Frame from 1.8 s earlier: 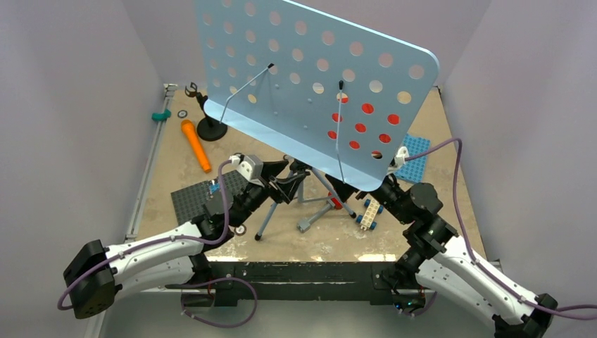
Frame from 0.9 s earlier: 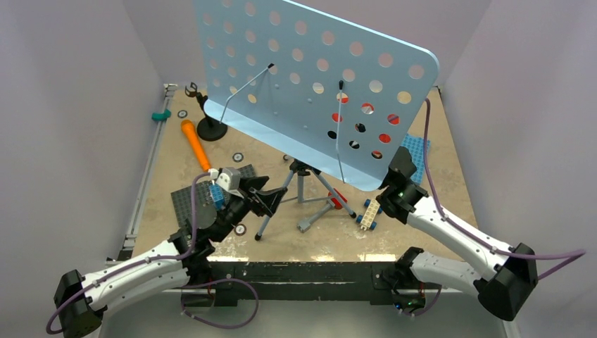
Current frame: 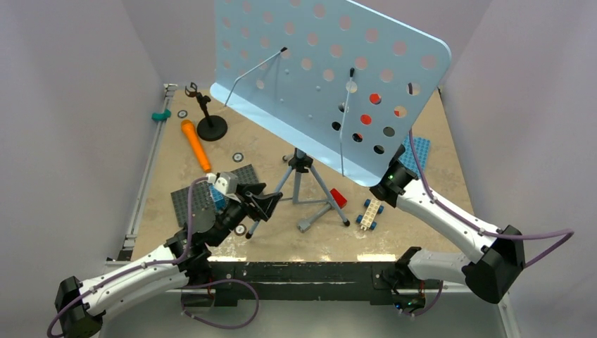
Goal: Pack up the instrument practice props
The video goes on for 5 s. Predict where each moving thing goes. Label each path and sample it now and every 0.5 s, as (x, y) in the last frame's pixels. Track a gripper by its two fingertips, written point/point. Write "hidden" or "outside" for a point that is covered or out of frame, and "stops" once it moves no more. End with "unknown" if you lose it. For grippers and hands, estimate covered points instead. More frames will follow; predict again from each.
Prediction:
light blue music stand: (323, 95) (315, 99) (318, 105) (322, 108) (338, 109) (333, 112) (337, 114) (342, 115) (347, 114) stops
robot's left gripper: (266, 184)/(281, 192) (257, 178)/(278, 188) (271, 181)/(289, 198) (286, 186)/(298, 196) (292, 187)/(297, 193) (278, 187)/(295, 200) (284, 179)/(304, 195) (304, 165)/(320, 185) (324, 172)/(327, 178) stops
robot's right gripper: (289, 132)/(291, 129) (288, 136)/(290, 132) (289, 144)/(291, 139) (290, 148)/(292, 143) (297, 147)/(299, 142) (298, 150)/(301, 145) (299, 151)/(301, 146) (303, 152)/(306, 148) (311, 150)/(313, 145) (307, 164)/(317, 148) (310, 153)/(320, 139)

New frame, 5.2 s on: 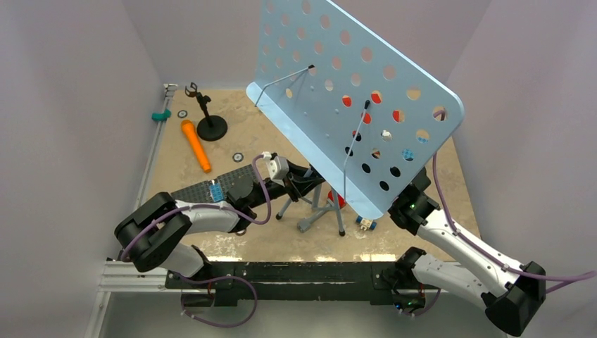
light blue music stand: (348, 110) (346, 110) (344, 114) (350, 118) (358, 120) (349, 124) (335, 114) (337, 115) (341, 119) (347, 115) (353, 106)
robot's left gripper: (322, 171)/(324, 175) (314, 162)/(323, 179) (312, 158)/(322, 181) (327, 161)/(330, 187) (337, 162)/(338, 179) (322, 170)/(327, 197) (299, 175)/(308, 200) (306, 176)/(318, 196) (325, 177)/(330, 193) (326, 187)/(327, 191) (306, 175)/(308, 179)
robot's right gripper: (313, 148)/(320, 139) (314, 145)/(318, 140) (313, 151)/(316, 146) (314, 156)/(317, 151) (322, 156)/(326, 151) (319, 159)/(322, 153) (314, 152)/(317, 147) (314, 152)/(318, 147) (316, 158)/(319, 152) (316, 154)/(319, 149) (311, 143)/(313, 138)

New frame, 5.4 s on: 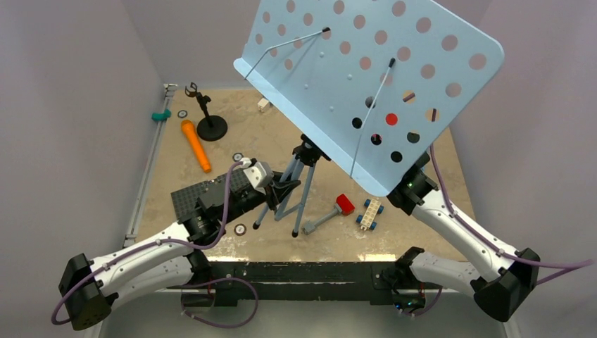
light blue music stand: (356, 97) (342, 102) (335, 115) (329, 128) (325, 142) (323, 147) (323, 150) (318, 153) stops
robot's left gripper: (296, 175)/(299, 179) (296, 192)/(299, 195) (297, 196)/(300, 198) (296, 196)/(300, 198) (300, 198)/(304, 200) (300, 197)/(304, 198) (297, 199)/(301, 200) (293, 199)/(297, 200) (292, 196)/(302, 200) (292, 189)/(314, 199) (269, 186)/(291, 192)
robot's right gripper: (304, 133)/(306, 129) (303, 141)/(305, 139) (307, 146)/(309, 146) (307, 149)/(308, 150) (311, 157)/(313, 159) (312, 157)/(315, 161) (320, 170)/(324, 177) (327, 181)/(332, 186) (327, 192)/(336, 191) (325, 197)/(336, 195) (344, 187)/(356, 184)

